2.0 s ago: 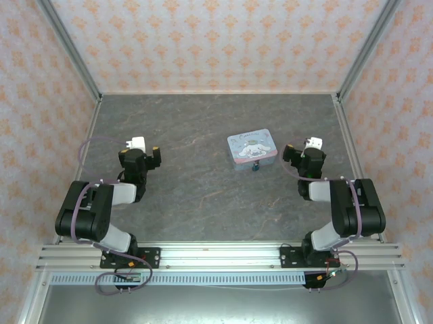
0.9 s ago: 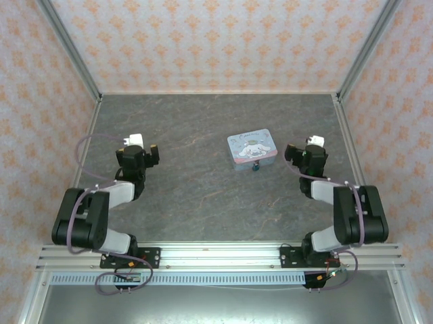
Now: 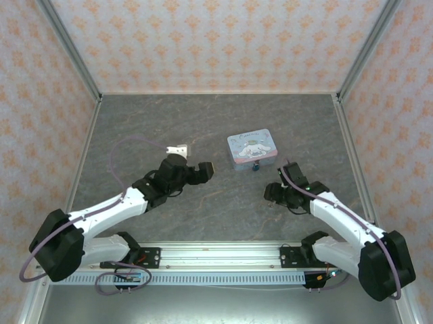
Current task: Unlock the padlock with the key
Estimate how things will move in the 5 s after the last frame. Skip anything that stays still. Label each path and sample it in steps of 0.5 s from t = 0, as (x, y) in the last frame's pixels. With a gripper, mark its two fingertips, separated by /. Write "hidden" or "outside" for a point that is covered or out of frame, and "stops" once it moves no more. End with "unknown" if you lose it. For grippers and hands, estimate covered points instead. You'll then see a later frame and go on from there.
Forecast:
small silver key: (271, 205) hidden hidden hidden hidden hidden hidden (235, 176) (233, 174) (227, 171) (225, 171)
robot's left gripper: (188, 166)/(209, 165) (192, 170)/(213, 169) (191, 170)/(212, 168) (190, 171)/(211, 169) (188, 172)/(210, 170) (188, 171)/(210, 169) (198, 167)/(217, 159) (206, 169)/(219, 160) (214, 168)/(221, 157) (229, 175)/(232, 163) (232, 173)/(233, 162)
robot's right gripper: (269, 193)/(281, 197) (268, 202)/(276, 203) (268, 203)/(275, 204) (269, 205)/(274, 206) (270, 206)/(272, 206) (270, 202)/(270, 202) (253, 174)/(253, 174) (239, 170)/(239, 170) (236, 171)/(236, 171) (230, 166)/(230, 166) (228, 169)/(228, 169)

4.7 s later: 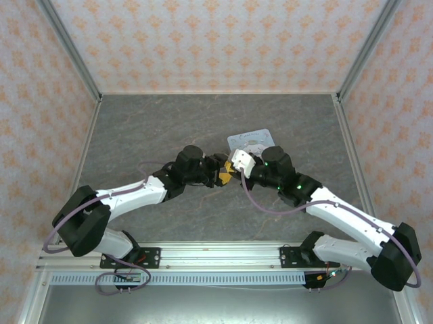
small silver key: (225, 170) (225, 171) (225, 171) (227, 172) (228, 170) (219, 161) (212, 154) (212, 151) (212, 152) (213, 153) (217, 157)
robot's left gripper: (231, 174)/(233, 162) (232, 173)/(233, 162) (233, 173)/(234, 164) (233, 170)/(233, 167) (233, 170)/(233, 170) (216, 154)/(216, 154) (210, 144)/(210, 144) (210, 143)/(210, 143) (210, 143)/(210, 143) (210, 145)/(210, 145) (190, 147)/(201, 136)
robot's right gripper: (228, 166)/(228, 166) (228, 169)/(228, 169) (227, 168)/(227, 168) (231, 168)/(231, 168) (231, 170)/(233, 167) (236, 158)/(246, 153) (221, 156)/(226, 157) (215, 154)/(218, 156) (213, 153)/(214, 154) (212, 157)/(212, 157) (223, 160)/(223, 160)

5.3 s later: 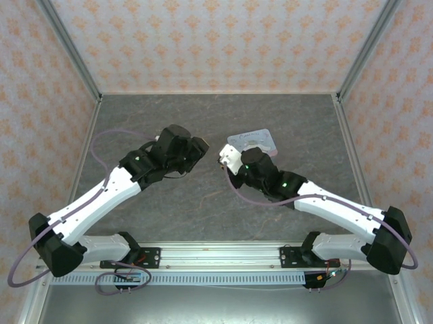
small silver key: (220, 162) (216, 165) (211, 169) (215, 160) (209, 152) (210, 146) (210, 144) (210, 144) (210, 145) (215, 152) (235, 168)
robot's left gripper: (198, 157)/(205, 147) (209, 166)/(215, 158) (215, 161)/(216, 160) (213, 156)/(213, 156) (207, 143)/(207, 143) (207, 134)/(207, 134) (209, 134)/(209, 134) (209, 134)/(209, 134) (209, 134)/(209, 134) (197, 134)/(213, 137) (195, 147)/(216, 142)
robot's right gripper: (224, 162)/(224, 162) (221, 162)/(221, 162) (220, 162)/(220, 162) (225, 168)/(236, 153) (232, 153)/(240, 146) (222, 146)/(223, 142) (213, 145)/(212, 142) (211, 147)/(211, 145) (211, 145)/(211, 145) (216, 150)/(216, 150) (239, 168)/(239, 168)

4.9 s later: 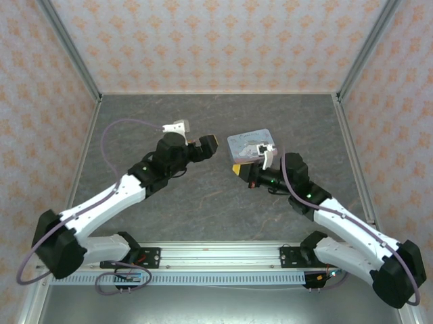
small silver key: (233, 169) (243, 165) (236, 159) (232, 159) (231, 161) (229, 167) (225, 175) (222, 181) stops
robot's left gripper: (191, 143)/(213, 139) (202, 151)/(218, 147) (211, 157)/(225, 165) (226, 160)/(234, 168) (235, 161)/(235, 161) (229, 169)/(229, 169) (223, 175)/(223, 175) (220, 179)/(220, 179) stops
robot's right gripper: (236, 166)/(236, 166) (247, 163)/(247, 163) (239, 153)/(239, 153) (235, 155)/(235, 155) (234, 155)/(234, 155) (234, 165)/(237, 164) (238, 181)/(240, 173) (231, 186)/(231, 179) (225, 182)/(225, 177) (222, 182)/(222, 177) (222, 179)/(222, 179)

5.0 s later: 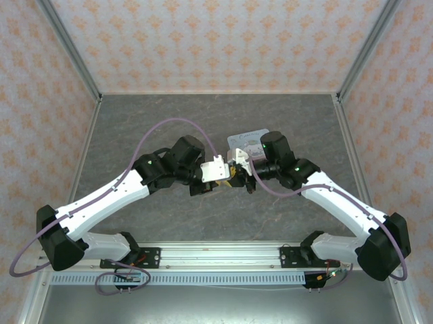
small silver key: (222, 182) (224, 182) (244, 164) (250, 156) (252, 159) (252, 163) (247, 163) (241, 163) (231, 149) stops
light blue cartoon tin box: (252, 149) (252, 149) (252, 149) (252, 149) (252, 149) (247, 150) (237, 151) (226, 153) stops
small blue padlock: hidden hidden hidden (256, 167) (256, 167) (250, 168) (237, 168) (223, 169) stops
robot's left gripper: (219, 181)/(219, 181) (218, 176)/(219, 183) (199, 157)/(215, 171) (215, 151)/(233, 148) (222, 160)/(238, 155) (216, 161)/(232, 156) (194, 156)/(210, 150) (188, 159)/(204, 157) (195, 166)/(214, 169) (208, 173)/(225, 175) (218, 171)/(231, 172)
robot's right gripper: (222, 179)/(222, 179) (226, 180)/(226, 180) (246, 164)/(246, 164) (254, 157)/(254, 157) (255, 161)/(255, 161) (256, 165)/(256, 165) (255, 167)/(255, 167) (245, 165)/(245, 165) (234, 150)/(234, 150) stops

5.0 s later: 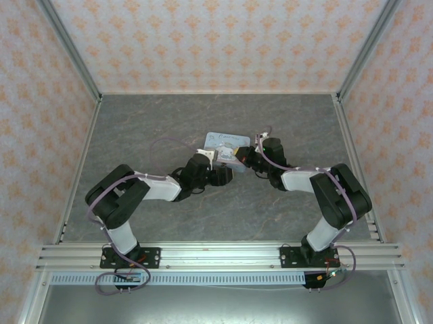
small silver key: (232, 151) (232, 151) (232, 151) (232, 151) (233, 152) (240, 161) (246, 177) (243, 174) (242, 172) (241, 170) (240, 168)
small blue padlock: (223, 168) hidden hidden hidden hidden hidden hidden (236, 165) stops
robot's left gripper: (218, 171)/(231, 172) (219, 170)/(230, 170) (222, 169)/(230, 169) (224, 168)/(230, 168) (226, 168)/(230, 168) (228, 166)/(231, 165) (232, 169)/(234, 167) (234, 166)/(236, 163) stops
robot's right gripper: (236, 152)/(236, 152) (235, 152)/(235, 152) (235, 153)/(235, 153) (235, 152)/(235, 152) (236, 153)/(236, 153) (244, 155)/(244, 155) (249, 178)/(249, 178) (247, 175)/(247, 175) (245, 171)/(245, 171) stops

